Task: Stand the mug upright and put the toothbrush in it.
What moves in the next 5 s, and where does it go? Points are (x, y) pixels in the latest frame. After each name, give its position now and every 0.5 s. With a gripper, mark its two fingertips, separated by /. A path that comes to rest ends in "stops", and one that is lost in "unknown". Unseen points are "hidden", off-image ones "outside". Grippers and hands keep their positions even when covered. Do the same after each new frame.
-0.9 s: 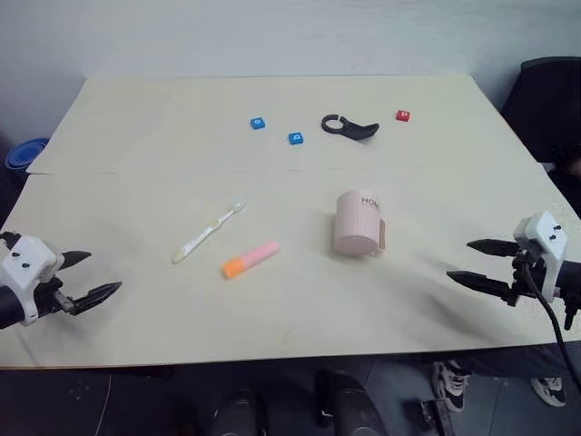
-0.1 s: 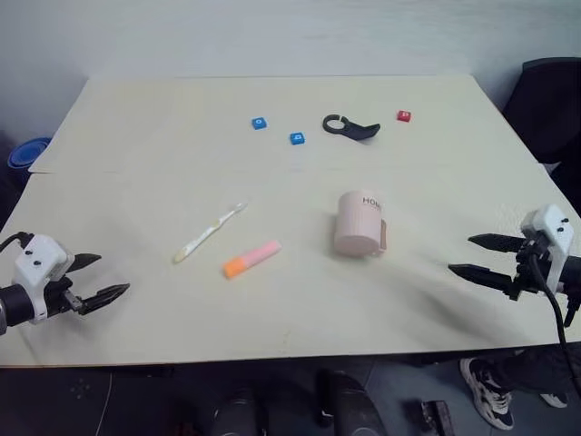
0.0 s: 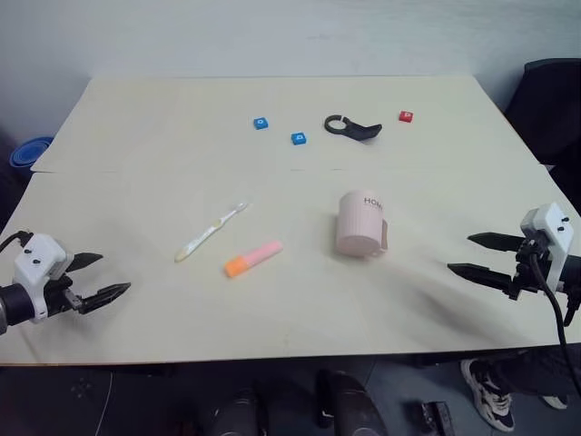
pink mug: (360, 223) (367, 224) (373, 225) (366, 224) (371, 225) (367, 224) (352, 221) (344, 221) (342, 226) (307, 199) (307, 222)
pink and orange highlighter: (251, 259) (260, 257) (265, 257) (211, 209) (92, 249) (58, 265) (45, 275) hidden hidden hidden hidden
left gripper: (103, 255)/(132, 283) (236, 240)/(248, 282) (255, 247)/(280, 265) (210, 200)/(224, 211) (104, 241)/(111, 246) (95, 184)/(123, 211) (235, 229)/(236, 279) (254, 230)/(251, 280) (250, 224)/(251, 273) (238, 210)/(243, 259) (239, 203)/(246, 251)
right gripper: (467, 238)/(447, 265) (405, 253)/(393, 296) (396, 253)/(379, 298) (405, 235)/(385, 274) (394, 224)/(375, 259) (437, 193)/(408, 212) (393, 228)/(390, 232) (365, 226)/(364, 232) (358, 213)/(359, 220) (331, 175)/(328, 179) (335, 204)/(326, 220)

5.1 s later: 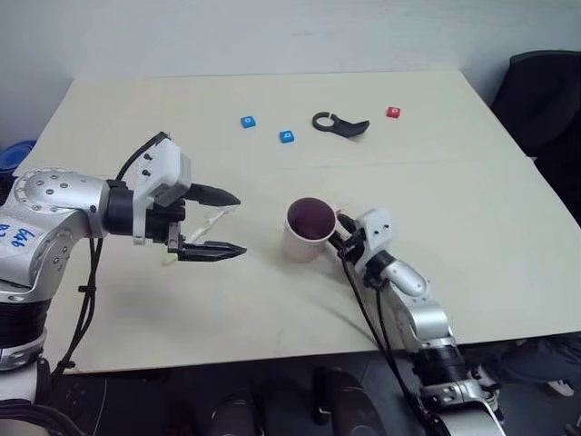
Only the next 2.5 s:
pink mug: (309, 229) (299, 230) (315, 230) (315, 230) (315, 230) (325, 230)
white and yellow toothbrush: (200, 233) (200, 233) (212, 230) (212, 230) (214, 227) (240, 205)
pink and orange highlighter: hidden (35, 283) (55, 269) (54, 267) (57, 264) (65, 257)
left gripper: (241, 203)/(247, 250) (180, 228)/(192, 267) (68, 238)/(93, 268) (214, 190)/(238, 210) (227, 203)/(238, 215) (253, 183)/(259, 187)
right gripper: (338, 213)/(327, 233) (388, 244)/(369, 273) (433, 225)/(423, 258) (428, 216)/(416, 256) (421, 202)/(409, 255) (425, 202)/(407, 250)

